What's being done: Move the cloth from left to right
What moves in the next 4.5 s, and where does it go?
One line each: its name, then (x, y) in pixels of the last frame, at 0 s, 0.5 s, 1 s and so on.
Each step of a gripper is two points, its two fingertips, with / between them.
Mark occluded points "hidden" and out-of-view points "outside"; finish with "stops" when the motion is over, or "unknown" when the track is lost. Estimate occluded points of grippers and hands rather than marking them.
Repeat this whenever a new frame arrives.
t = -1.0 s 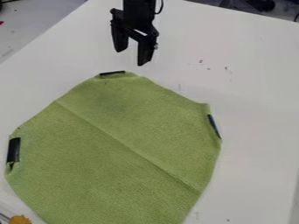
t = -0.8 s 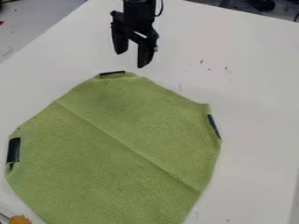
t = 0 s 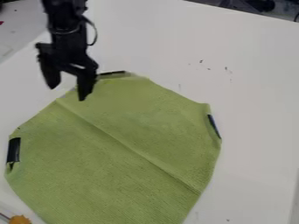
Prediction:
green cloth: (114, 154) (114, 154) (114, 154) (110, 154) (105, 153) (103, 150) (112, 144) (118, 144) (125, 143) (129, 143)
black robot gripper: (54, 88)/(82, 100) (9, 131)/(41, 142) (0, 154)/(26, 159) (1, 155)/(15, 159) (1, 152)/(7, 155) (7, 135)/(12, 137) (37, 106)/(46, 109) (56, 104)/(72, 109) (74, 101)/(98, 109) (89, 99)/(118, 108)

